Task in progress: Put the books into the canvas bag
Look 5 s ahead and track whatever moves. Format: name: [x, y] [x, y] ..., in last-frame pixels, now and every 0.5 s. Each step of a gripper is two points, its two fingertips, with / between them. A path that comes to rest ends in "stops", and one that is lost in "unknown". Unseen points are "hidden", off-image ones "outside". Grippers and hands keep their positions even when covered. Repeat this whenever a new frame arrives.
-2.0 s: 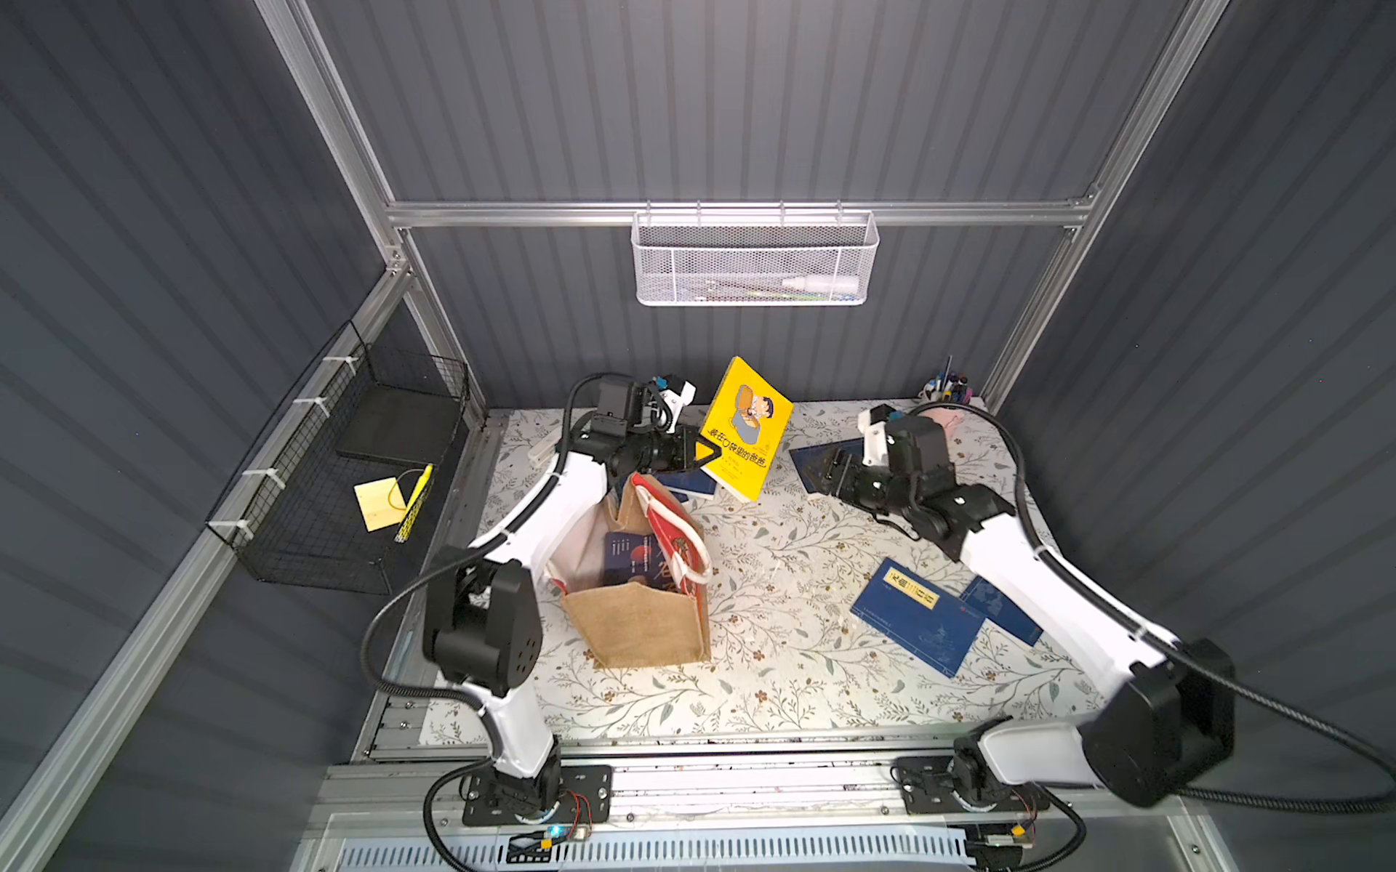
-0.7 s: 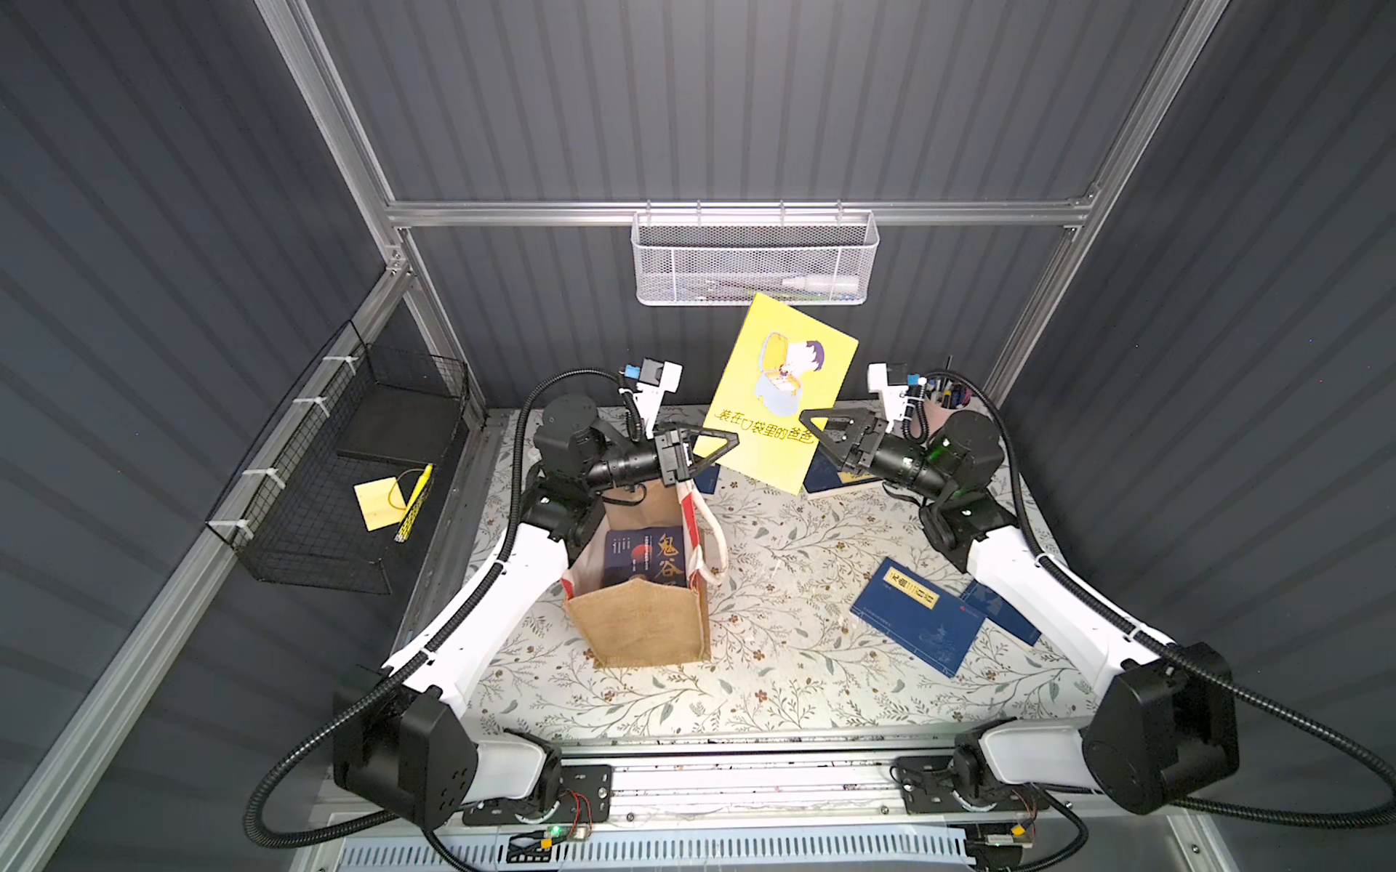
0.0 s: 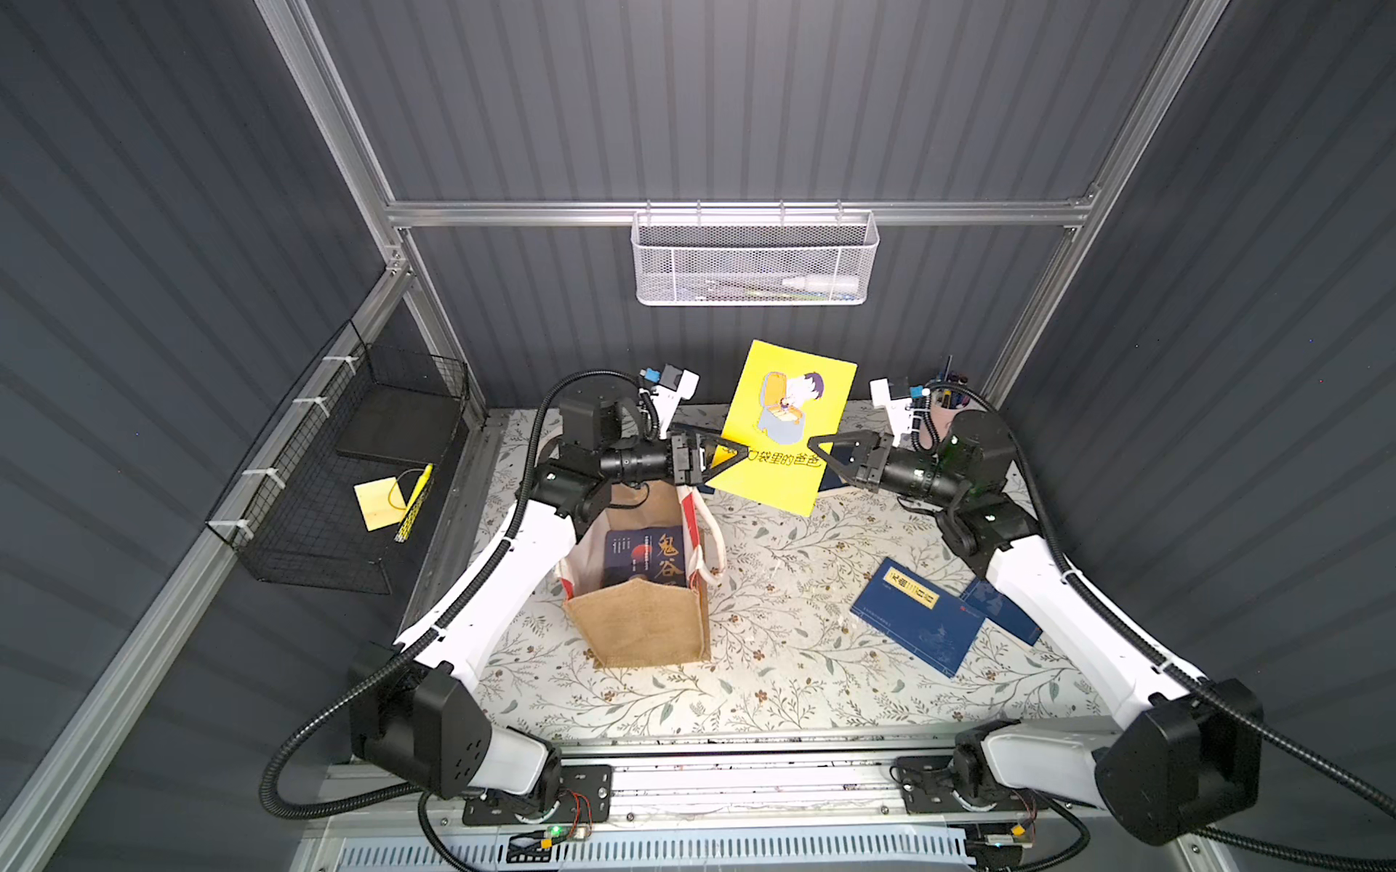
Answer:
yellow book: [781, 427] [777, 453] [766, 458] [693, 445] [627, 441] [648, 483] [642, 510] [647, 528] [649, 541] [649, 552] [650, 558]
robot's left gripper: [726, 446]/[744, 449] [719, 440]/[737, 444] [728, 448]/[730, 448] [663, 422]/[670, 423] [598, 436]/[606, 437] [629, 473]/[636, 474] [617, 496]/[625, 497] [622, 518]/[629, 518] [654, 526]/[661, 524] [634, 543]/[648, 541] [603, 500]/[639, 498]
robot's right gripper: [809, 444]/[810, 445] [811, 466]/[812, 466] [795, 467]/[796, 467] [742, 464]/[758, 469] [679, 508]/[706, 508] [706, 522]/[707, 521] stops

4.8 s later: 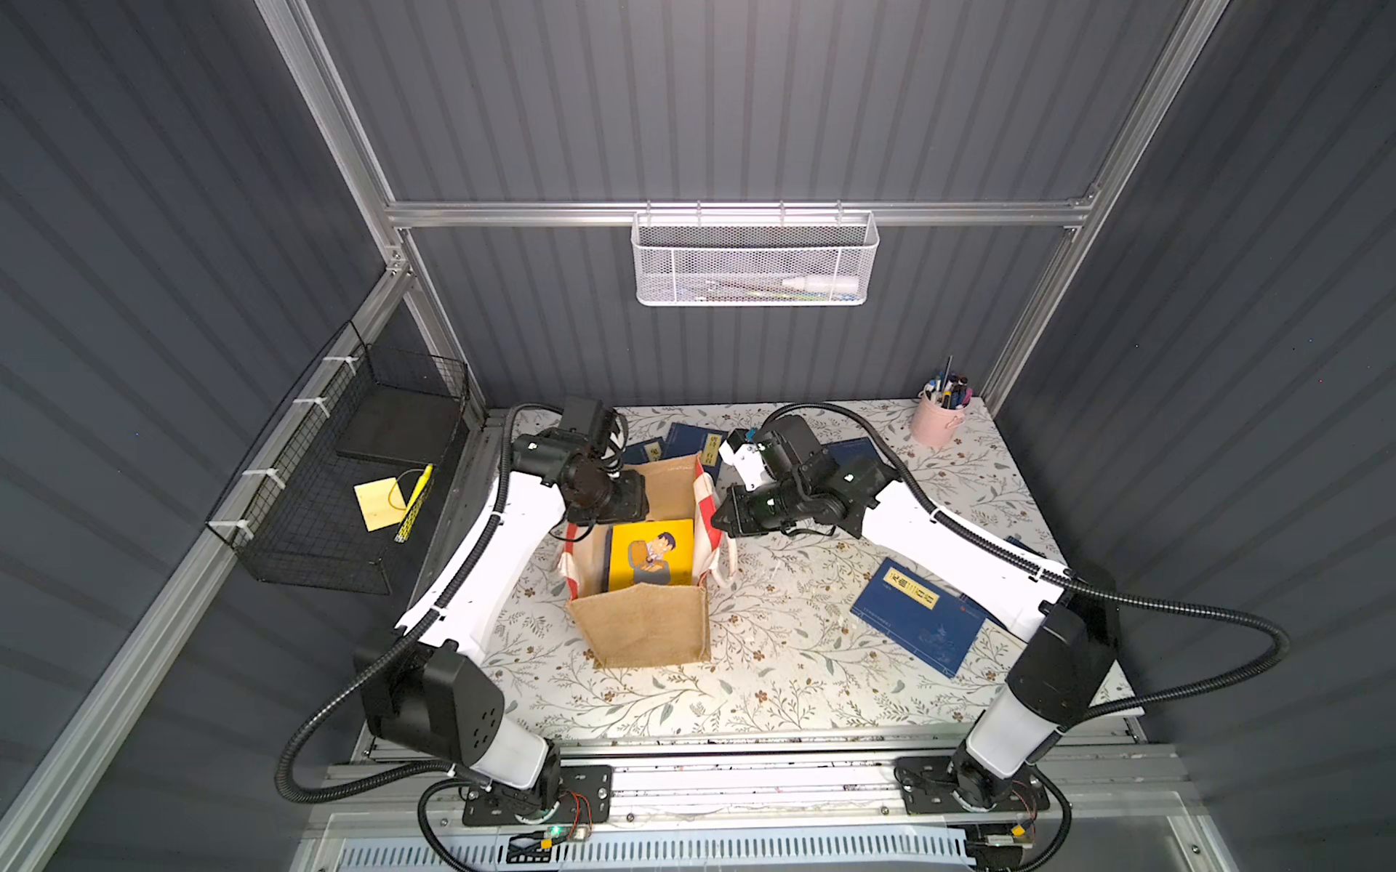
yellow book: [650, 558] [650, 558] [639, 559] [585, 563] [563, 565] stops
tan and red canvas bag: [641, 567] [641, 567] [630, 568] [574, 573] [552, 576] stops
blue book with yellow label: [689, 458] [689, 458] [689, 458] hidden hidden [689, 458] [689, 458] [689, 458] [700, 464] [718, 488] [724, 482]
robot's left gripper: [612, 512]/[645, 509] [566, 491]/[614, 490] [580, 522]/[580, 522] [523, 514]/[523, 514] [522, 459]/[552, 455] [630, 443]/[661, 440] [646, 455]/[677, 450] [645, 459]/[671, 449] [672, 472]/[687, 461] [699, 496]/[711, 486] [712, 490]/[714, 488]
robot's right gripper: [714, 522]/[714, 522] [713, 522]/[714, 522] [696, 524]/[696, 524] [627, 529]/[628, 529] [635, 492]/[655, 490] [728, 464]/[753, 472] [720, 473]/[743, 483] [713, 468]/[730, 478] [719, 475]/[731, 484] [735, 506]/[746, 514] [749, 513]/[762, 521]

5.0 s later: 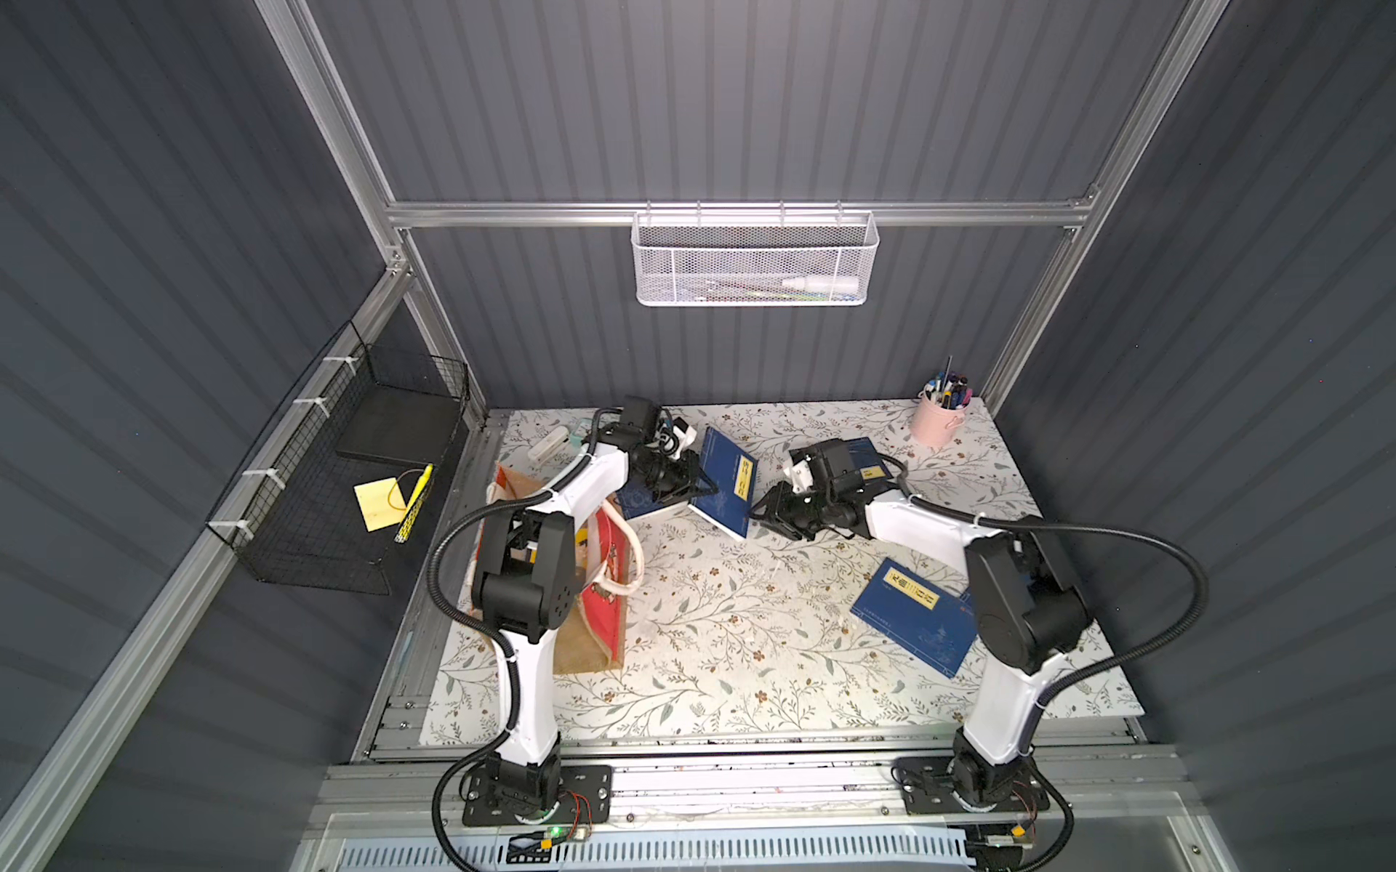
blue book with yellow label: [724, 482] [687, 408] [696, 414] [635, 392] [552, 459] [567, 504] [558, 532] [563, 536] [565, 553] stops
robot's left gripper: [712, 490]/[714, 488] [674, 431]/[678, 431] [679, 443]/[681, 443] [621, 424]/[625, 424] [537, 495]/[542, 495] [565, 528]/[570, 529] [540, 545]/[546, 545] [562, 562]/[567, 561] [552, 587]/[568, 584] [505, 526]/[549, 518] [609, 471]/[646, 469]
robot's right gripper: [749, 513]/[762, 521] [774, 469]/[797, 473] [750, 475]/[768, 470] [706, 472]/[728, 468] [615, 517]/[645, 513] [602, 533]/[620, 531] [603, 544]/[614, 542] [612, 543]/[614, 543] [619, 541]/[620, 541] [620, 535]/[624, 535] [690, 468]/[710, 469]

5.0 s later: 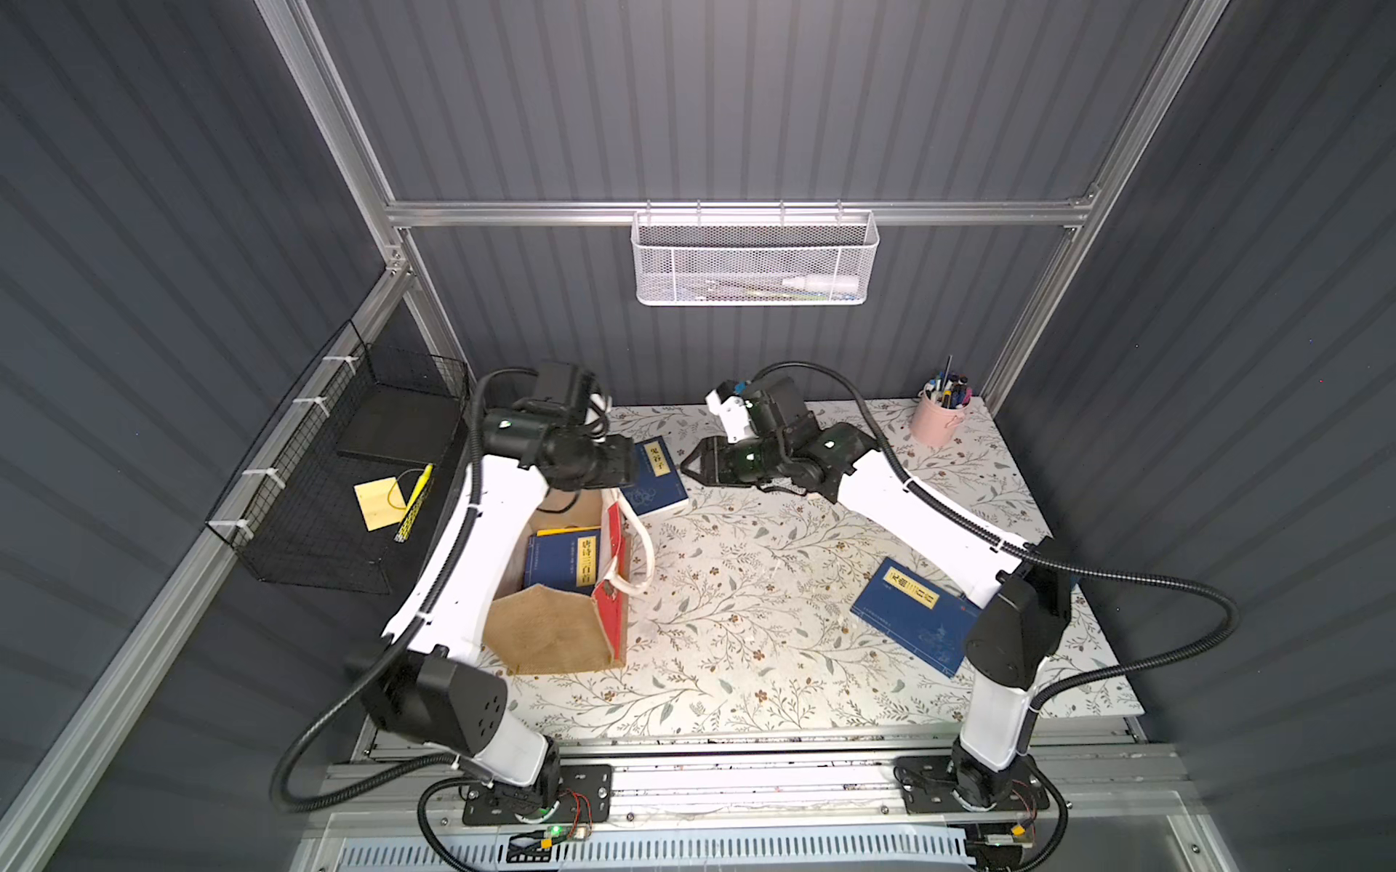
yellow book: [563, 565] hidden hidden hidden hidden hidden [598, 582] stops
tan and red canvas bag: [552, 576] [552, 576] [552, 576] [552, 576] [552, 576] [558, 580] [573, 592] stops
blue book with yellow label: [561, 562] hidden [561, 562] [561, 562] [561, 562] [569, 567] [582, 578] stops
blue book with yellow label: [648, 475] [648, 475] [648, 475] [648, 475] [662, 477] [714, 504] [747, 541] [770, 555] stops
robot's left gripper: [598, 473]/[635, 470] [684, 482]/[727, 483] [629, 478]/[670, 467] [594, 475]/[632, 458] [635, 465]/[660, 451] [690, 491]/[715, 481] [730, 542]/[756, 534] [741, 541]/[761, 534] [755, 525]/[770, 520] [753, 541]/[758, 540] [762, 521]/[762, 521]
robot's right gripper: [681, 470]/[700, 470] [738, 477]/[763, 483] [706, 464]/[732, 469] [677, 466]/[702, 471] [679, 479]/[698, 484] [725, 513]/[746, 521] [770, 563]/[792, 571] [781, 569]/[803, 575] [788, 565]/[807, 575] [792, 566]/[811, 575] [800, 558]/[819, 566]

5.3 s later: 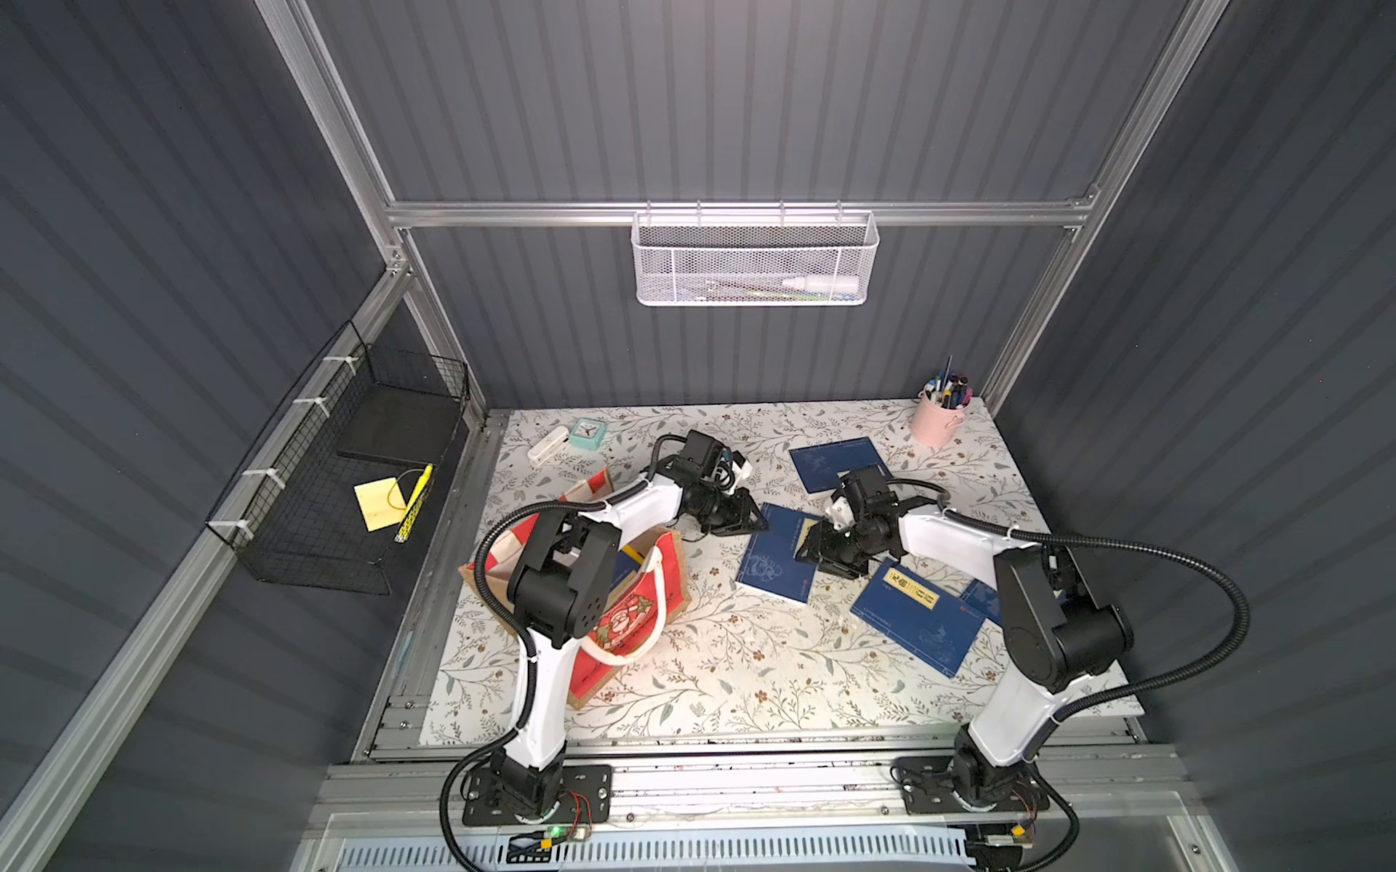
tan and red canvas bag: [578, 593] [578, 593] [578, 593] [578, 593] [578, 593] [579, 593] [581, 593] [583, 593] [585, 593] [594, 580] [612, 558]
blue book with yellow label: [589, 584] [589, 584] [589, 584] [589, 584] [589, 584] [589, 584] [589, 584] [589, 584] [589, 584] [599, 569] [621, 549]
blue book with yellow label: [779, 554] [779, 554] [781, 552] [783, 550] [787, 546] [780, 514] [771, 476] [734, 434] [612, 421] [603, 461] [626, 498]
robot's left gripper: [759, 529]/[768, 527] [727, 539]/[761, 534] [751, 536]/[776, 526] [757, 534]/[774, 525] [760, 532]/[775, 524] [784, 546]/[791, 543] [779, 530]/[782, 530] [733, 430]/[737, 431] [580, 431]/[585, 432] [587, 484]/[592, 486] [629, 505]/[634, 507]
robot's right gripper: [798, 558]/[819, 567] [802, 561]/[820, 568] [808, 561]/[813, 563] [809, 559]/[818, 564] [809, 559]/[819, 564] [808, 558]/[818, 564] [807, 557]/[824, 566] [735, 560]/[766, 564] [635, 564]/[672, 560] [655, 542]/[658, 542] [679, 486]/[684, 486]

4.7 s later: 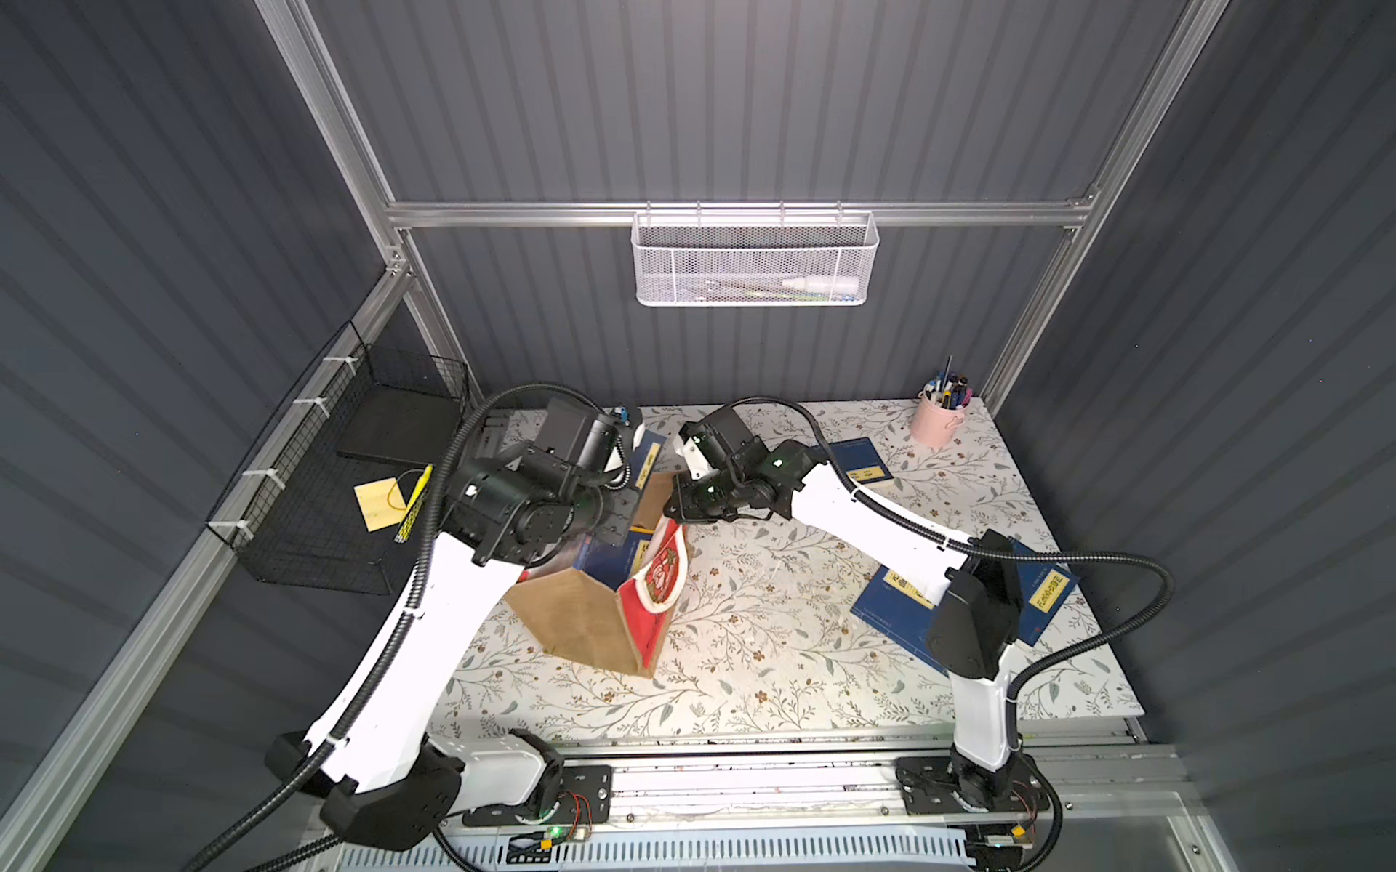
tan and red canvas bag: [600, 571] [619, 549] stops
blue book with yellow label: [606, 558] [630, 543] [635, 536] stops
blue book with yellow label: [626, 484] [626, 508] [634, 516] [641, 523] stops
blue book with yellow label: [918, 615] [918, 615] [918, 615] [918, 615] [918, 615] [918, 615] [918, 615] [918, 615] [913, 613] [889, 603] [855, 588]
robot's left gripper: [614, 497]/[619, 499] [623, 512]/[627, 512] [653, 519]/[657, 519] [613, 519]/[642, 520] [599, 454]/[629, 457] [755, 497]/[776, 510] [854, 641]/[860, 651] [871, 656]/[872, 657] [888, 640]/[889, 640] [844, 578]/[847, 580] [790, 545]/[815, 549]
robot's right gripper: [667, 510]/[670, 510] [683, 480]/[689, 480] [686, 478]/[692, 478] [684, 466]/[701, 466] [716, 454]/[742, 454] [844, 516]/[871, 527] [900, 550]/[929, 567] [920, 558]/[949, 569] [923, 578]/[934, 582] [917, 562]/[927, 567] [889, 581]/[908, 589]

